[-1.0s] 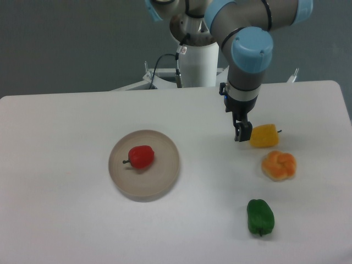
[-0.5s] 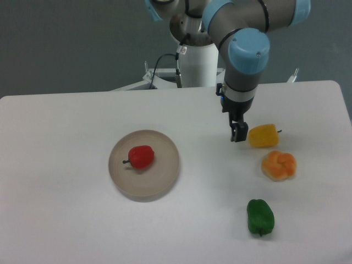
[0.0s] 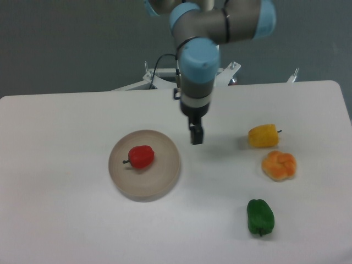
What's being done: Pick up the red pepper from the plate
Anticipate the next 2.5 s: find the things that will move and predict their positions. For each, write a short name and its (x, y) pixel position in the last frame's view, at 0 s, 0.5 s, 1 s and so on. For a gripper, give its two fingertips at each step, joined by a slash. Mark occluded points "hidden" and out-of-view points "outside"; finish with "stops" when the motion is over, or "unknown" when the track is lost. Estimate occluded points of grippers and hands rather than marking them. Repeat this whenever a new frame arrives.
red pepper: (141, 157) (141, 157) (141, 157) (143, 158) (164, 152) (205, 136)
robot gripper: (197, 143)/(194, 127) (163, 162)/(155, 145) (151, 170)/(140, 154) (152, 170)/(142, 155) (174, 161)/(164, 149) (217, 145)/(205, 134)

